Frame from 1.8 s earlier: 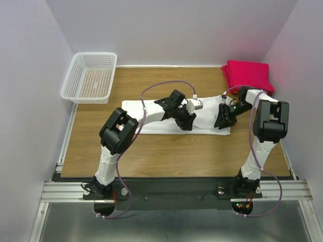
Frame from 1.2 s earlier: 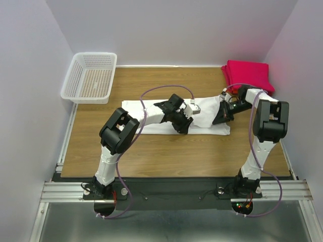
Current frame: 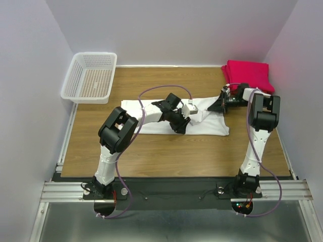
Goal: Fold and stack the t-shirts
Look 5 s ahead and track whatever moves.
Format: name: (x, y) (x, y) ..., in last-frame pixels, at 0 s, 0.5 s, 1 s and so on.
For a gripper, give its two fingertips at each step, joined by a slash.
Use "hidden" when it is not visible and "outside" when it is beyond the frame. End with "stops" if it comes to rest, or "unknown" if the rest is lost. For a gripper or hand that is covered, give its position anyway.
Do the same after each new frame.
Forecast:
robot's left gripper: (183, 130)/(185, 133) (182, 127)/(185, 132) (188, 107)/(190, 112) (190, 116)/(191, 118) (189, 111)/(191, 112) (177, 102)/(180, 104) (155, 91)/(159, 94) (135, 115)/(139, 118) (133, 124)/(135, 126) (142, 118)/(144, 121) (142, 118)/(144, 120)
robot's right gripper: (208, 110)/(208, 110) (210, 102)/(210, 102) (209, 100)/(211, 104) (210, 106)/(211, 108) (209, 115)/(210, 118) (208, 113)/(211, 118) (208, 106)/(214, 109) (210, 119)/(214, 119) (210, 110)/(215, 110) (205, 96)/(210, 94) (206, 105)/(209, 104)

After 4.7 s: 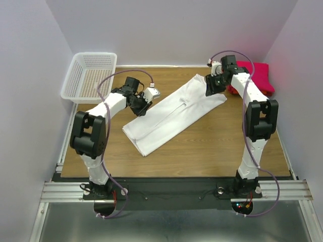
white t-shirt: (174, 115) (172, 117) (177, 116) (179, 116) (179, 115) (178, 111) (176, 108) stops
robot's left gripper: (143, 112)/(145, 115) (142, 125)/(143, 127) (159, 142)/(160, 144) (163, 131)/(164, 134) (164, 137)/(165, 140) (163, 135)/(164, 137) (160, 130)/(161, 133) (158, 111)/(161, 120) (152, 125)/(153, 136) (156, 145)/(155, 154) (159, 146)/(157, 153)
robot's right gripper: (206, 95)/(211, 94) (205, 99)/(209, 99) (192, 86)/(198, 83) (194, 84)/(195, 84) (192, 89)/(192, 89) (188, 84)/(188, 84) (185, 83)/(191, 81) (187, 76)/(199, 69) (190, 129)/(194, 117) (192, 151)/(192, 142) (192, 149)/(191, 144)

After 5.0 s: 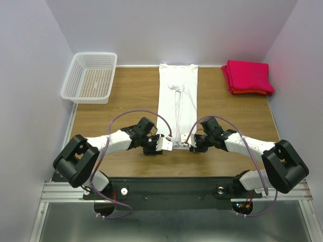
white t-shirt: (177, 107) (177, 107) (177, 107) (178, 108) (178, 110) (178, 107) (179, 103) (179, 100) stops
robot's left gripper: (159, 146)/(157, 153) (162, 139)/(161, 146) (161, 145)/(160, 151) (161, 148)/(161, 148) (161, 151)/(161, 151) (163, 128)/(163, 128) (163, 107)/(163, 107) (163, 101)/(163, 101) (157, 91)/(158, 100) (159, 114)/(159, 122) (162, 119)/(162, 127)
robot's right gripper: (192, 149)/(191, 144) (192, 146)/(192, 145) (192, 145)/(192, 145) (194, 148)/(194, 148) (196, 147)/(196, 147) (196, 129)/(196, 129) (195, 109)/(195, 109) (194, 102)/(194, 102) (197, 106)/(199, 98) (194, 126)/(194, 120) (194, 128)/(194, 124)

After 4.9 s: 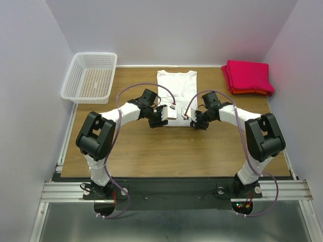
white t-shirt: (178, 99) (177, 99) (176, 100) (176, 108) (180, 134) (178, 129) (180, 123) (178, 132) (177, 138) stops
robot's left gripper: (162, 118)/(162, 126) (162, 124)/(162, 127) (160, 120)/(160, 120) (159, 129)/(159, 129) (157, 143)/(157, 143) (158, 117)/(158, 117) (166, 105)/(166, 105) (162, 117)/(162, 117) (158, 126)/(158, 128) (165, 113)/(165, 118) (177, 119)/(178, 125)
robot's right gripper: (194, 128)/(194, 123) (194, 126)/(194, 125) (194, 119)/(194, 119) (199, 124)/(199, 124) (205, 139)/(205, 139) (200, 122)/(200, 122) (202, 115)/(202, 115) (199, 117)/(199, 117) (196, 125)/(197, 121) (186, 112)/(187, 110) (179, 118)/(179, 118)

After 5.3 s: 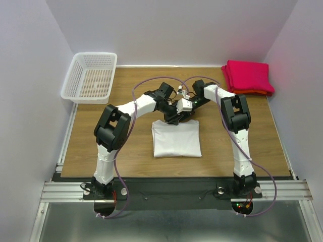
robot's left gripper: (178, 120)/(178, 125) (179, 124)/(179, 128) (179, 124)/(179, 124) (178, 118)/(178, 118) (177, 117)/(177, 117) (176, 118)/(176, 118) (170, 104)/(171, 111) (154, 112)/(158, 116) (155, 117)/(158, 120) (155, 118)/(157, 120) (155, 118)/(155, 118)
robot's right gripper: (177, 122)/(178, 122) (177, 124)/(178, 124) (178, 126)/(178, 126) (178, 127)/(178, 127) (177, 126)/(178, 126) (177, 116)/(179, 115) (193, 103)/(199, 101) (194, 114)/(198, 113) (192, 116)/(197, 115) (191, 117)/(194, 117) (193, 118)/(193, 118)

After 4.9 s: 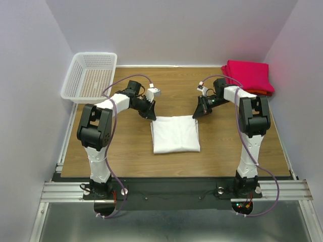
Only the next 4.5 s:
white t-shirt: (176, 134) (176, 132) (174, 127) (174, 122) (174, 121) (174, 121) (175, 121) (174, 121) stops
robot's left gripper: (156, 119)/(156, 119) (154, 116)/(154, 116) (153, 113)/(153, 113) (152, 102)/(155, 104) (157, 96)/(160, 97) (159, 115)/(161, 114) (164, 111)/(166, 112) (164, 131)/(167, 131) (167, 128)/(169, 130) (164, 135)/(165, 135)
robot's right gripper: (193, 118)/(193, 118) (196, 115)/(196, 115) (196, 114)/(196, 114) (193, 107)/(198, 107) (189, 98)/(192, 98) (186, 116)/(189, 118) (187, 110)/(189, 110) (185, 132)/(187, 133) (179, 125)/(181, 126) (179, 140)/(180, 141)

